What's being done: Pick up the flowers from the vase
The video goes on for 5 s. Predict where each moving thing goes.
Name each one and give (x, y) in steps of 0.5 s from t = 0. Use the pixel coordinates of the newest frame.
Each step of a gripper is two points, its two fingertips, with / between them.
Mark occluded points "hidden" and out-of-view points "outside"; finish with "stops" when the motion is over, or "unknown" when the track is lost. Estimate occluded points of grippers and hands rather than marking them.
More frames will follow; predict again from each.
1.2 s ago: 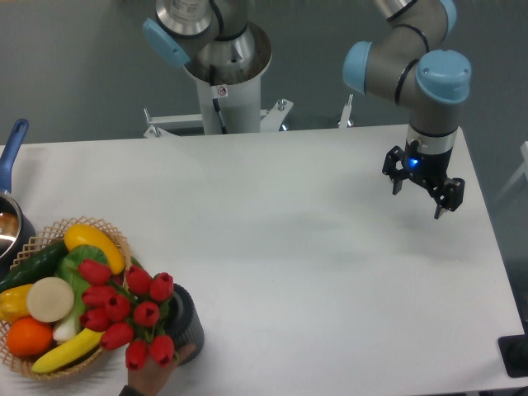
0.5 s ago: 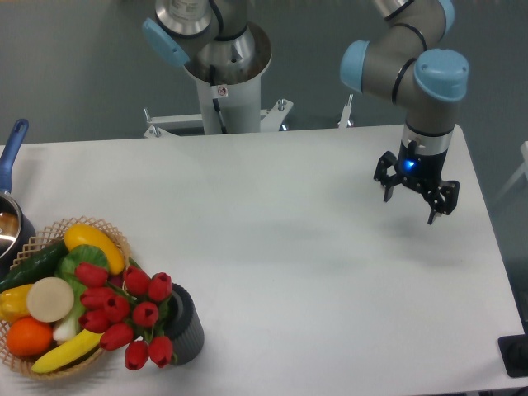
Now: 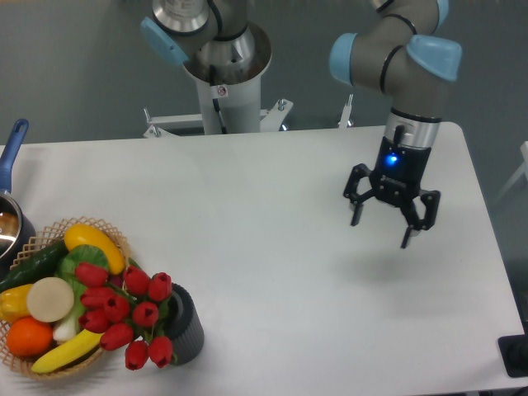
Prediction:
red tulip bouquet: (132, 315) (132, 315) (132, 315) (132, 315) (132, 315) (132, 315) (131, 314) (130, 315) (128, 316) (130, 299) (136, 290)
gripper: (406, 243)/(359, 224) (344, 255)/(299, 227) (288, 278)/(247, 244) (253, 288)/(214, 249) (207, 304)/(173, 260) (184, 324)/(153, 277) (171, 334)/(143, 286) (153, 318)/(150, 315) (152, 313)/(152, 313) (150, 297)/(150, 297) (153, 284)/(153, 284)

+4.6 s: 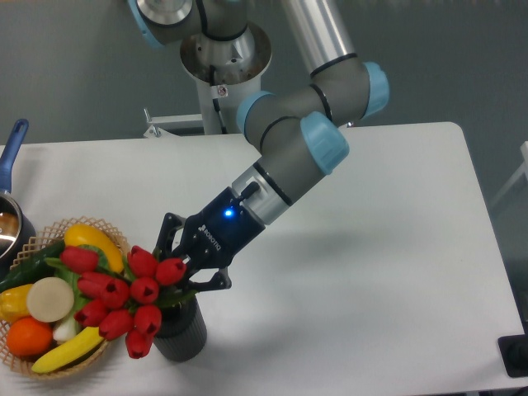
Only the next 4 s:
red tulip bouquet: (130, 296) (136, 289) (147, 284) (194, 274) (272, 264) (332, 264) (365, 270) (375, 276) (353, 275)
gripper: (151, 295)/(151, 295) (153, 283)/(153, 283) (157, 279)/(157, 279) (195, 266)/(195, 266) (281, 261)/(281, 261) (340, 269)/(340, 269) (372, 260)/(372, 260) (390, 256)/(390, 256) (370, 252)/(369, 251)

